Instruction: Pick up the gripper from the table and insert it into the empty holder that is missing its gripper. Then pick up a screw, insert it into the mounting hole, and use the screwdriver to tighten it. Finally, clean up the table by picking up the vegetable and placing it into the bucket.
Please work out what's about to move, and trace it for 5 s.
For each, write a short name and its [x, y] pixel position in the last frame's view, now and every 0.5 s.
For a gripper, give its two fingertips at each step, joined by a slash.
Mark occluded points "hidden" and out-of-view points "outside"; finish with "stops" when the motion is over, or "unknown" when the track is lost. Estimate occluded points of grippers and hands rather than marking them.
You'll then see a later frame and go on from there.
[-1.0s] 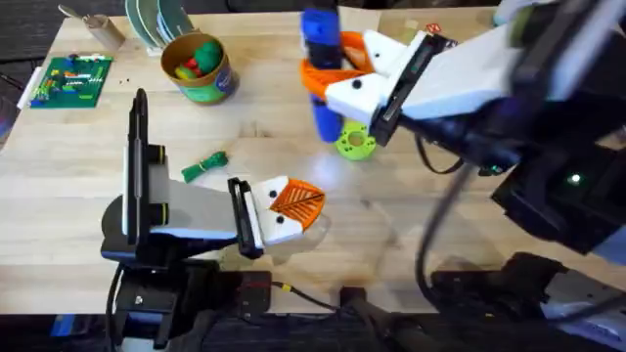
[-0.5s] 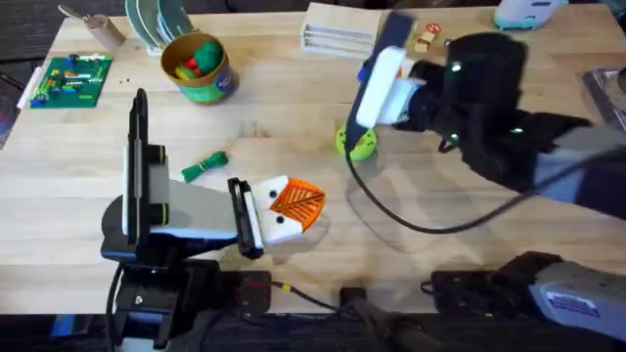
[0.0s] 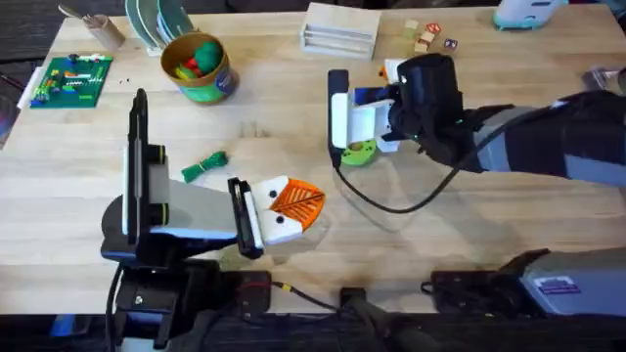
green toy vegetable: [205, 166] [205, 166] [205, 166] [205, 166] [205, 166] hidden [205, 166] [205, 166] [209, 166] [205, 159] [159, 34]
robot's left gripper: [325, 197]/[325, 197] [323, 191]/[327, 204] [316, 169]/[335, 227] [275, 141]/[315, 170] [151, 107]/[222, 111] [149, 112]/[213, 134] [184, 150]/[228, 171] [178, 154]/[220, 169] [209, 160]/[212, 161] [209, 154]/[209, 154] outside
robot's right gripper: [376, 122]/[381, 80] [382, 117]/[409, 75] [362, 94]/[402, 59] [355, 96]/[395, 63] stops

